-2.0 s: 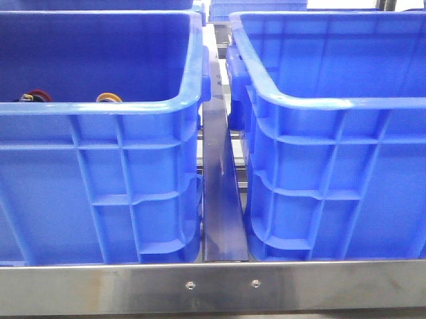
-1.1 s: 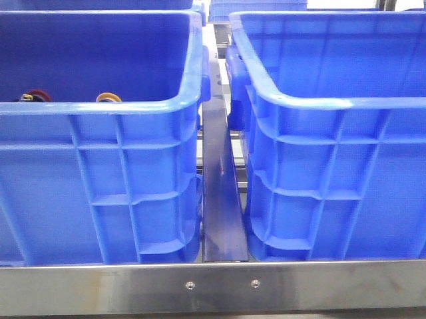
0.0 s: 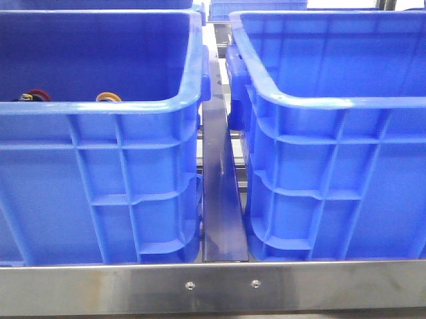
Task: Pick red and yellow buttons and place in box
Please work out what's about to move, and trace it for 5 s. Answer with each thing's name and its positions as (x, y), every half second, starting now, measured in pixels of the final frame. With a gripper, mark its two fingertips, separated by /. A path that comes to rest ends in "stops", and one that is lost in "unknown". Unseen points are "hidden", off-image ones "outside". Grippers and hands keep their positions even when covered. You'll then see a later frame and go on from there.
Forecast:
red mushroom push button: (31, 102) (31, 102) (31, 102) (31, 102) (23, 91) (56, 57) (163, 15) (205, 17) stops
left gripper: outside (0, 63)/(4, 54) (0, 96)/(27, 87) (5, 116)/(39, 106) (9, 106)/(28, 94) (42, 79)/(60, 60) (145, 48)/(163, 23) (183, 53)/(202, 28) stops

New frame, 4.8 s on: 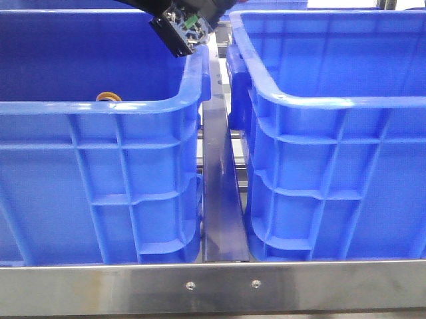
red mushroom push button: (205, 17) (205, 17) (205, 17) (205, 17) (205, 17) (205, 17) (202, 10) (312, 6) (364, 25) (351, 72) (347, 93)
left gripper: (183, 52)/(202, 27) (183, 52)/(202, 27) (183, 52)/(202, 27) (183, 52)/(202, 27) (183, 52)/(202, 27) (183, 52)/(202, 27) (182, 43)/(202, 13) (179, 30)/(203, 2) (180, 28)/(204, 0) stops
right gripper: outside outside outside (261, 15)/(258, 0) (242, 15)/(237, 0) (238, 10)/(233, 0) (238, 3)/(233, 0) outside (386, 5)/(367, 0) (363, 57)/(343, 53) (356, 79)/(335, 77)

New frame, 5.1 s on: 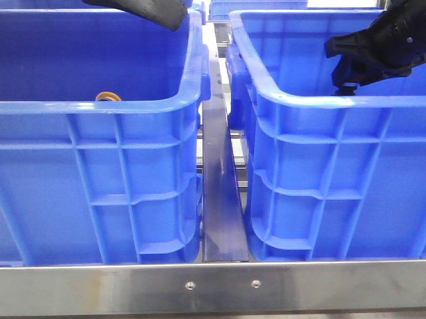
yellow mushroom push button: (106, 105) (106, 105) (106, 105) (106, 105) (106, 105) (106, 105) (106, 105) (107, 105) (106, 79) (143, 14) (199, 9)
left gripper: (180, 25)/(204, 0) (180, 25)/(204, 0) (168, 27)/(204, 0) (122, 34)/(172, 13) (64, 56)/(125, 44) (64, 83)/(122, 73) (63, 110)/(120, 103) (78, 122)/(111, 115) (89, 103)/(108, 93) (130, 28)/(147, 17) (181, 39)/(200, 17)
right gripper: (356, 82)/(335, 80) (363, 78)/(325, 79) outside outside outside outside outside outside outside outside outside

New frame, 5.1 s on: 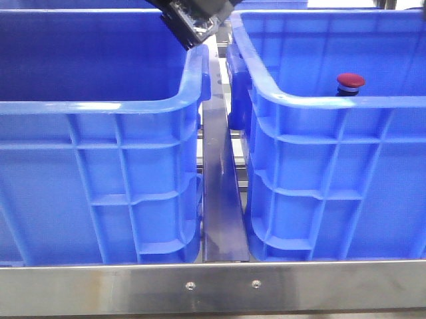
yellow mushroom push button: (210, 11) (210, 12) (210, 12) (221, 8) (233, 4) (265, 9) (381, 54) (417, 73) (424, 85) (423, 89) (421, 93)
left gripper: (192, 46)/(210, 21) (190, 47)/(209, 23) (190, 47)/(209, 23) (189, 41)/(209, 15) (188, 34)/(209, 6) (186, 29)/(209, 0) stops
right gripper: outside outside (248, 5)/(243, 0) outside outside outside (418, 33)/(399, 28) (423, 49)/(414, 43) outside (425, 77)/(418, 71) (425, 85)/(409, 81)

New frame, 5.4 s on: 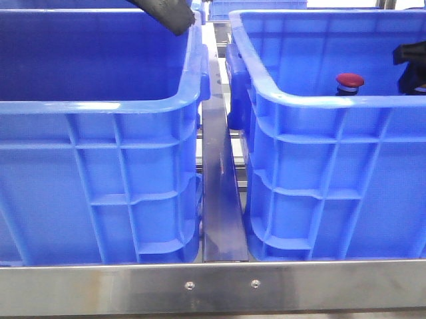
left gripper: (184, 31)/(208, 0) (166, 32)/(193, 0) (149, 34)/(178, 0) (134, 36)/(166, 0) outside outside outside outside outside outside outside

